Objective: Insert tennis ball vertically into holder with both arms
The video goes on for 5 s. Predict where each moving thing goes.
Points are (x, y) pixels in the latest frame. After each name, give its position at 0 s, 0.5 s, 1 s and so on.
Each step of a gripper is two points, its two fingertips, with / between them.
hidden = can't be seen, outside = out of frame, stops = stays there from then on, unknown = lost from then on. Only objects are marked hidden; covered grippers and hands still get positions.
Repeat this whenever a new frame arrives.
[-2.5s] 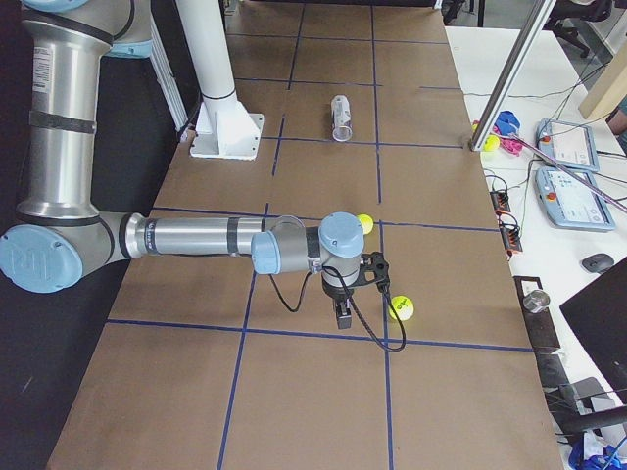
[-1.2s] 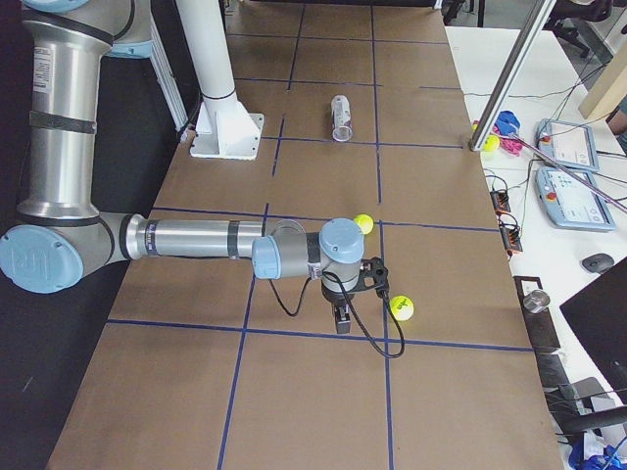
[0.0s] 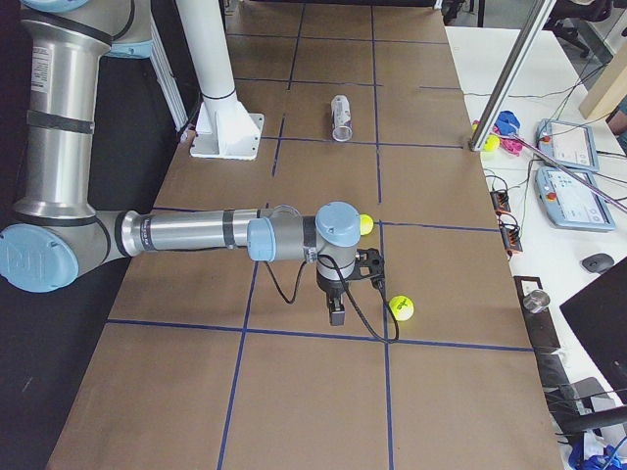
robot's left gripper: outside outside outside outside (355, 10)/(346, 16) (362, 43)/(348, 47) (358, 71)/(340, 74) (352, 91)/(332, 95) (351, 100)/(330, 104) (352, 110)/(331, 113) (346, 119)/(325, 122)
robot's right gripper: (330, 288)/(335, 320) (325, 284)/(329, 317) (324, 282)/(328, 314) (324, 282)/(328, 314) (324, 279)/(330, 310) (326, 276)/(332, 307) stops

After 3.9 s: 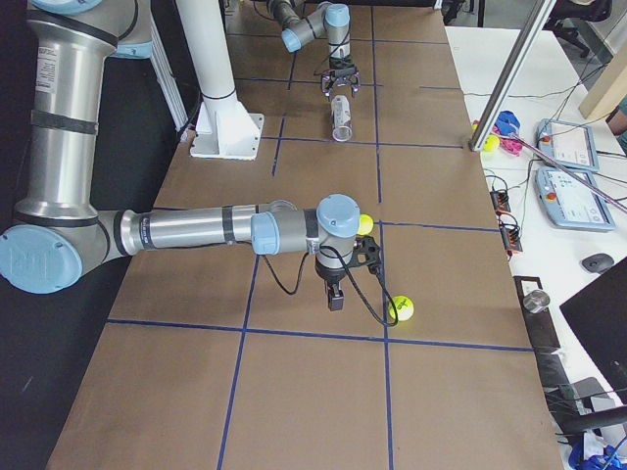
tennis ball can: (341, 117) (341, 117) (341, 117) (341, 117) (341, 117) (341, 117) (341, 117) (341, 117) (344, 119) (351, 118) (359, 114)
robot's left gripper: (351, 99)/(330, 102) (353, 107)/(332, 111) (347, 118)/(326, 121) (346, 124)/(325, 127) (348, 124)/(327, 128) (349, 125)/(329, 129) (350, 128)/(330, 132) (351, 129)/(331, 133) (352, 130)/(336, 133) (362, 125)/(346, 131) (374, 108)/(357, 117)

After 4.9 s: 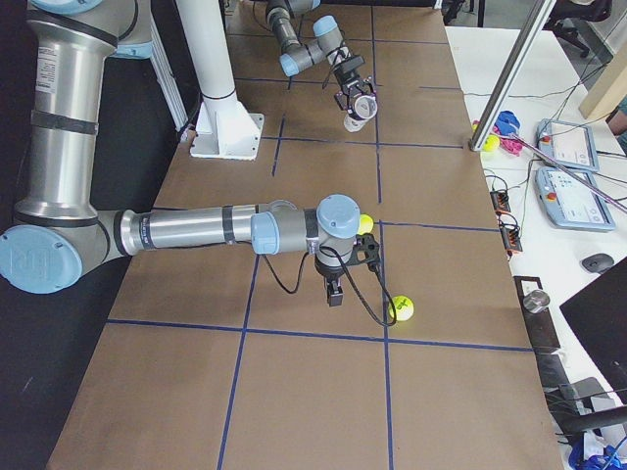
tennis ball can: (360, 114) (354, 115) (349, 116) (343, 116) stops
plain yellow tennis ball: (362, 224) (362, 224) (362, 224) (362, 224) (362, 224) (362, 224) (362, 224) (362, 223) (362, 222) (364, 192) (366, 144)
robot's left gripper: (372, 112)/(356, 121) (372, 98)/(356, 106) (362, 102)/(346, 108) (355, 106)/(340, 112) stops
robot's right gripper: (325, 269)/(332, 300) (333, 255)/(340, 286) (353, 215)/(356, 241) (356, 197)/(359, 221) (357, 190)/(362, 213) (356, 193)/(362, 213) (358, 204)/(366, 222) (360, 214)/(369, 232) (359, 219)/(368, 235) (364, 198)/(369, 212) (367, 132)/(367, 148)

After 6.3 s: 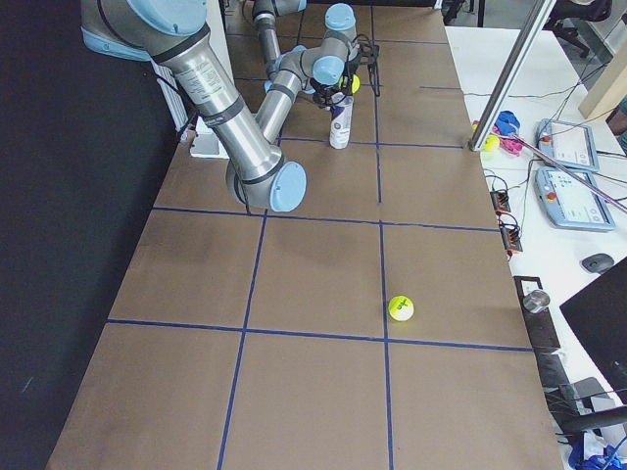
yellow tennis ball with logo: (401, 308) (401, 308) (401, 308) (401, 308) (401, 308) (400, 309) (400, 310) (399, 310) (396, 296) (389, 236) (382, 177)
robot's right gripper: (353, 79)/(349, 95) (350, 81)/(346, 98) (349, 79)/(345, 98) (360, 99)/(356, 119) (381, 170)/(384, 189) (405, 254)/(414, 274) (405, 293)/(415, 314) (398, 299)/(408, 320) (395, 300)/(404, 320) (400, 278)/(409, 294) (387, 178)/(392, 194)

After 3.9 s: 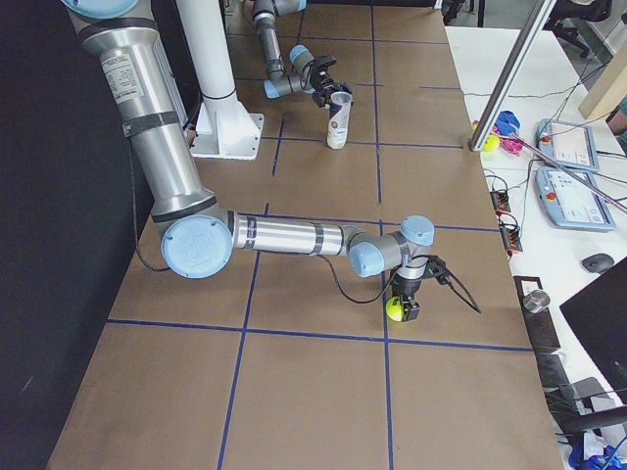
yellow tennis ball with logo: (398, 308) (391, 249) (384, 189) (363, 125) (350, 96) (346, 92) (342, 92) (340, 106) (338, 121) (337, 127) (337, 127)
robot's left gripper: (351, 106)/(334, 113) (351, 106)/(334, 113) (351, 106)/(334, 113) (351, 106)/(334, 113) (351, 106)/(334, 113) (350, 106)/(333, 113) (350, 107)/(333, 114) (350, 107)/(333, 113) (349, 97)/(331, 103) (355, 77)/(335, 82) (384, 67)/(368, 75)
robot's right gripper: (395, 300)/(404, 319) (398, 290)/(406, 307) (394, 200)/(400, 217) (364, 113)/(362, 129) (345, 81)/(342, 96) (345, 79)/(341, 94) (347, 75)/(342, 96) (348, 78)/(343, 99) (364, 96)/(360, 117) (381, 122)/(379, 144) (392, 140)/(390, 162)

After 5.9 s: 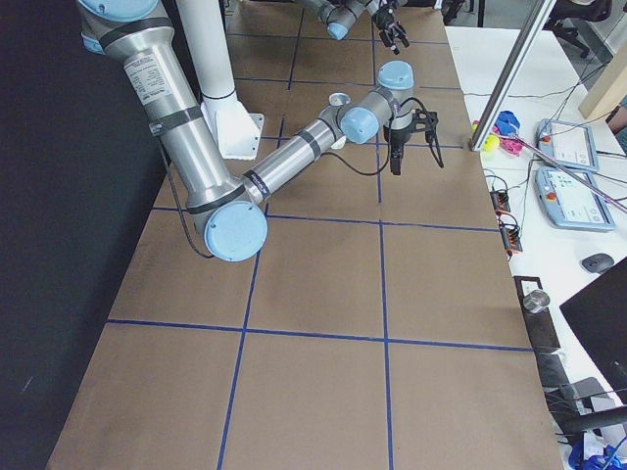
robot's left gripper: (406, 48)/(398, 55) (400, 36)/(395, 45) (389, 17)/(386, 25) outside/(375, 3) outside/(356, 2) (347, 1)/(347, 6) outside/(344, 5) outside/(346, 2) stops
robot's right gripper: (400, 152)/(397, 175) (415, 199)/(417, 225) (426, 257)/(434, 288) (402, 302)/(410, 337) (386, 296)/(392, 331) (356, 298)/(361, 332) (341, 284)/(347, 318) (328, 298)/(334, 333) (339, 299)/(342, 334) (340, 300)/(344, 335) (340, 305)/(344, 340)

